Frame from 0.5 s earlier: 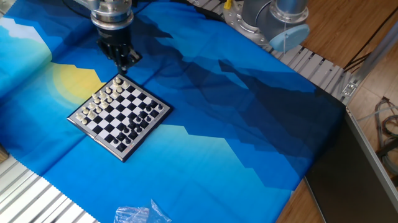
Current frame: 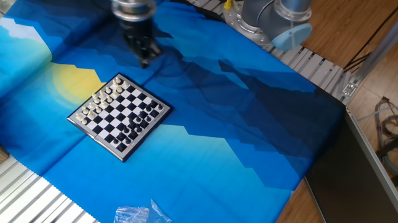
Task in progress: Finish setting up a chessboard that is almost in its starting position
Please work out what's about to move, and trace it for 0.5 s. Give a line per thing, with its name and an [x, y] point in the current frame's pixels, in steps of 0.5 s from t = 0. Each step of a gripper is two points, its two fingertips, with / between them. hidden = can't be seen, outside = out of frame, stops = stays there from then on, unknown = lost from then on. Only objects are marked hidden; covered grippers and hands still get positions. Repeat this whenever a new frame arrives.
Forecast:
black chess piece: [144, 64] [173, 82]
gripper: [143, 66]/[143, 66] [171, 80]/[171, 80]

